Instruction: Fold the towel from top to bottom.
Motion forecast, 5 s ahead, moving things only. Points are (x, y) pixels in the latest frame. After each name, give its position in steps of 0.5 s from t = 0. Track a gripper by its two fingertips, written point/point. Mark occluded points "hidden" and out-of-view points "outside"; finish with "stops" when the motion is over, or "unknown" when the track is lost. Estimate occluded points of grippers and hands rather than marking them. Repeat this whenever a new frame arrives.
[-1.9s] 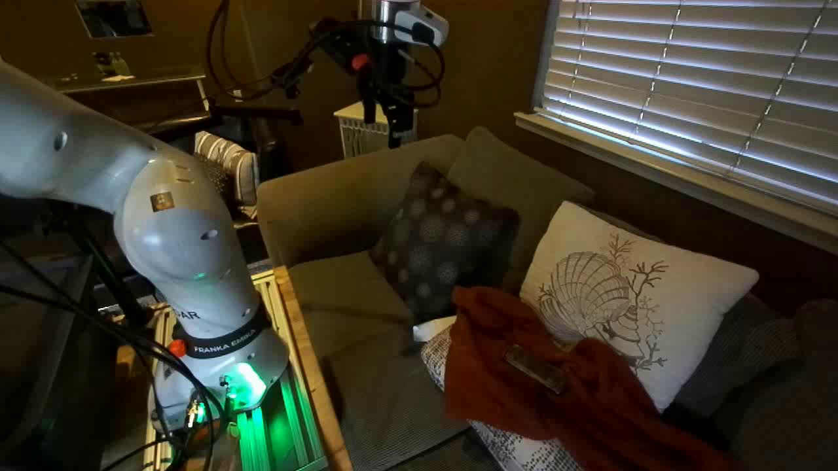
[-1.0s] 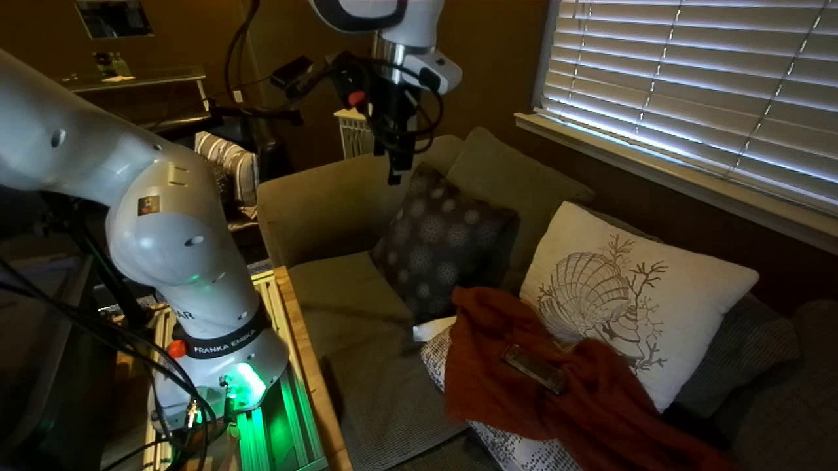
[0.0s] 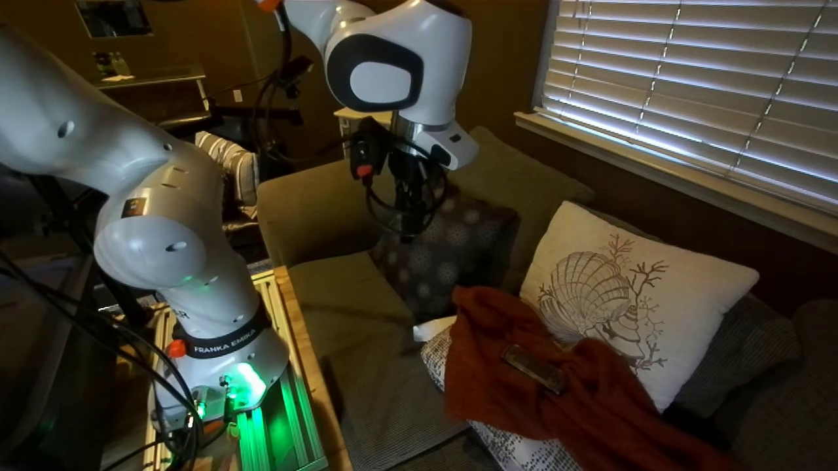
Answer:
gripper: (408, 242)/(402, 212) (408, 242)/(403, 212) (464, 278)/(469, 245) (502, 307)/(509, 277) (516, 307)/(519, 281) (520, 310)/(521, 284) (532, 314)/(530, 286) (540, 329)/(537, 300) (546, 336)/(540, 307) stops

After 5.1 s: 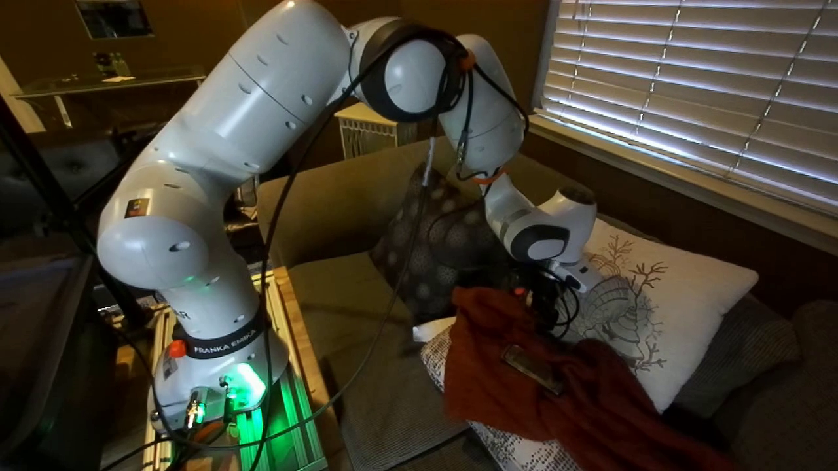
gripper: (540, 332)/(535, 310) (535, 329)/(533, 321) (535, 327)/(535, 325) (528, 322)/(527, 321) (531, 339)/(531, 337) (530, 362)/(531, 361) (507, 369)/(509, 364) (511, 375)/(521, 358) (553, 379)/(556, 350) (557, 368)/(554, 336) (557, 367)/(550, 335)

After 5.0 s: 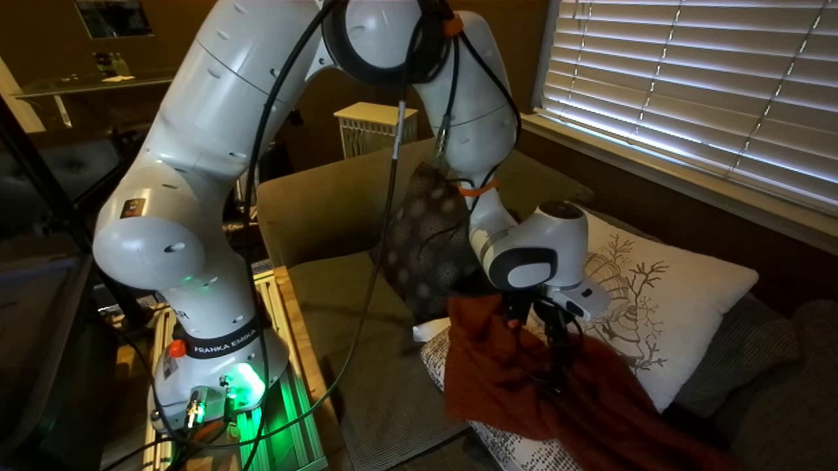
gripper: (557, 367)/(550, 335) (552, 363)/(547, 345) (549, 355)/(549, 354) (539, 378)/(539, 377) (534, 401)/(534, 400) (517, 409)/(524, 401) (517, 393)/(535, 372) (527, 368)/(535, 342) (536, 347)/(531, 322) (535, 334)/(522, 308) (524, 321)/(510, 294)

